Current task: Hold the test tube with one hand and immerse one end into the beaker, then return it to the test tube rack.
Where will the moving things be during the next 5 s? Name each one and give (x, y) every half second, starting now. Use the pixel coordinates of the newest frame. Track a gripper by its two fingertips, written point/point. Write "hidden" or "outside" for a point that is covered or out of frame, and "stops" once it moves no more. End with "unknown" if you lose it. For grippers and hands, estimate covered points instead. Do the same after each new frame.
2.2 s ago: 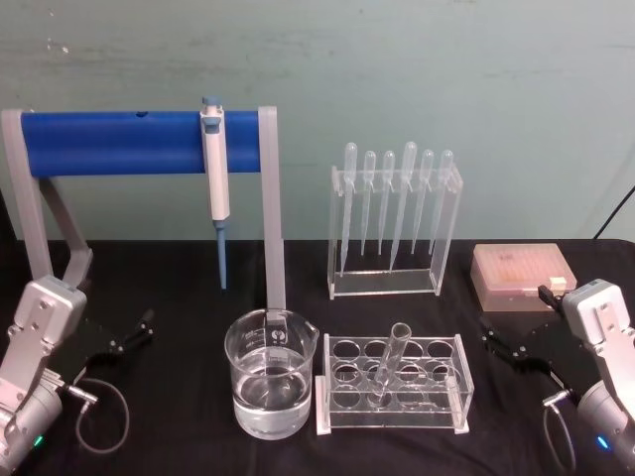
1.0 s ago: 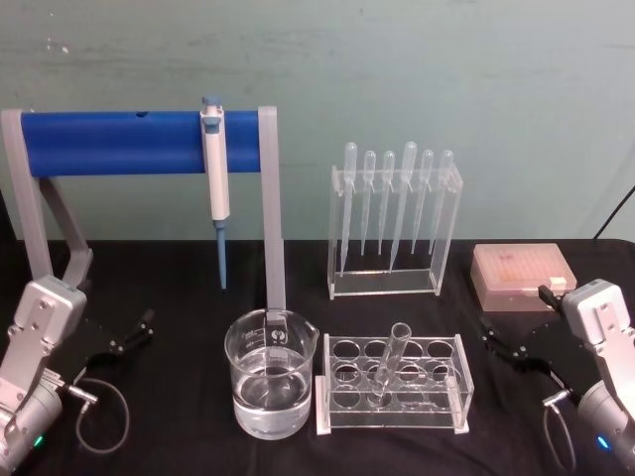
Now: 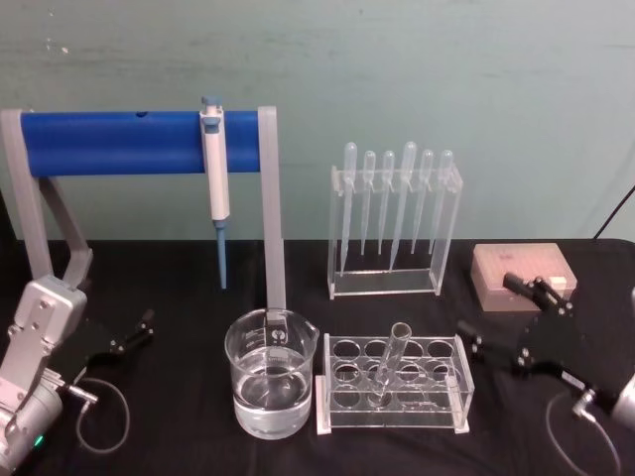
glass test tube: (389, 365) (389, 365) (389, 365) (389, 365) (389, 365) (389, 364) (391, 358) (386, 334) (356, 286) (325, 237) (288, 266)
robot's right gripper: (461, 330)/(505, 284) (418, 410)/(438, 343) (386, 401)/(401, 332) (374, 387)/(389, 320) (375, 383)/(388, 324) (379, 366)/(385, 338) (382, 359)/(386, 343) (391, 325)/(395, 310) (388, 279)/(392, 264) (318, 217)/(322, 203) (281, 241)/(284, 226)

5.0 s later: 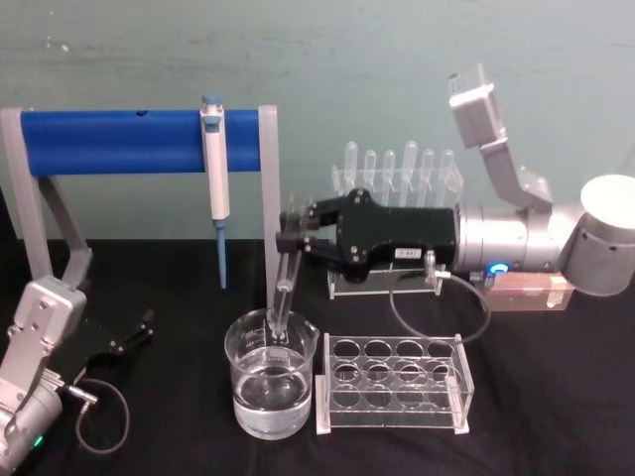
glass test tube: (288, 266) (284, 303) (281, 326) (281, 335) (276, 339) stops
robot's right gripper: (281, 241)/(284, 226) (274, 284)/(276, 269) (270, 312)/(273, 298) (269, 323)/(272, 309) (265, 326)/(268, 311) stops

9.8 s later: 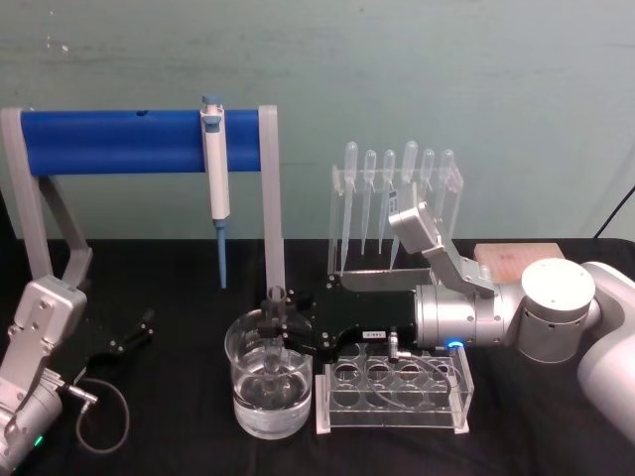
glass test tube: (274, 340) (274, 340) (274, 340) (274, 340) (274, 340) (276, 320) (286, 279) (330, 271) (389, 301) (377, 314) (385, 316)
robot's right gripper: (263, 328)/(265, 313) (263, 328)/(265, 313) (263, 328)/(265, 313) (263, 328)/(265, 313) (263, 328)/(265, 313) (264, 307)/(266, 292) (276, 262)/(278, 246) (321, 255)/(324, 237) (380, 287)/(384, 269) (370, 301)/(374, 285) (377, 300)/(380, 285)

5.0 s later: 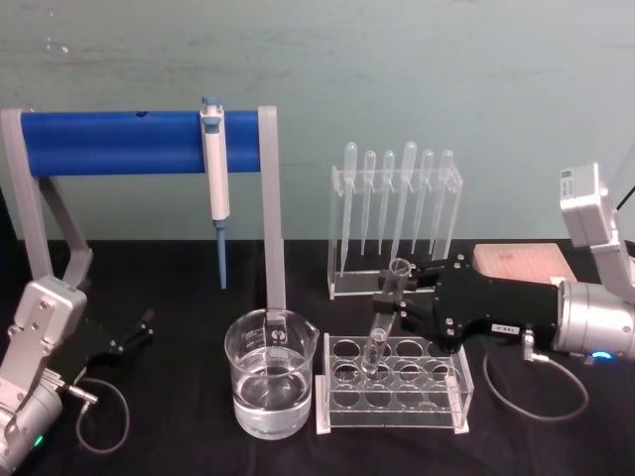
glass test tube: (385, 316) (395, 320) (393, 332) (390, 348) (392, 357) (390, 359) (390, 359) (388, 364) stops
robot's right gripper: (377, 300)/(380, 285) (388, 305)/(392, 290) (387, 318)/(391, 303) (384, 336)/(388, 321) (385, 346)/(389, 331) (382, 347)/(386, 332) (382, 347)/(387, 332) (374, 367)/(390, 313) (366, 330)/(387, 259) (427, 269)/(478, 224) (426, 281)/(481, 250)

